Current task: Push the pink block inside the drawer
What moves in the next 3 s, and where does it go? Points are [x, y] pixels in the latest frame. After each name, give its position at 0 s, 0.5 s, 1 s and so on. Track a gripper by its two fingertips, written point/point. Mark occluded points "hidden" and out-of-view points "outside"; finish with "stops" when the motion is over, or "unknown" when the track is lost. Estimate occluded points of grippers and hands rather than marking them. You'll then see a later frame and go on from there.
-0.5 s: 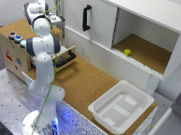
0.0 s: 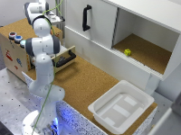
gripper: [47, 31]/[45, 32] [50, 25]/[40, 27] [48, 22]/[40, 26] [49, 24]/[40, 27] [49, 25]/[44, 27] [48, 27]/[48, 27] [50, 29]/[50, 29]

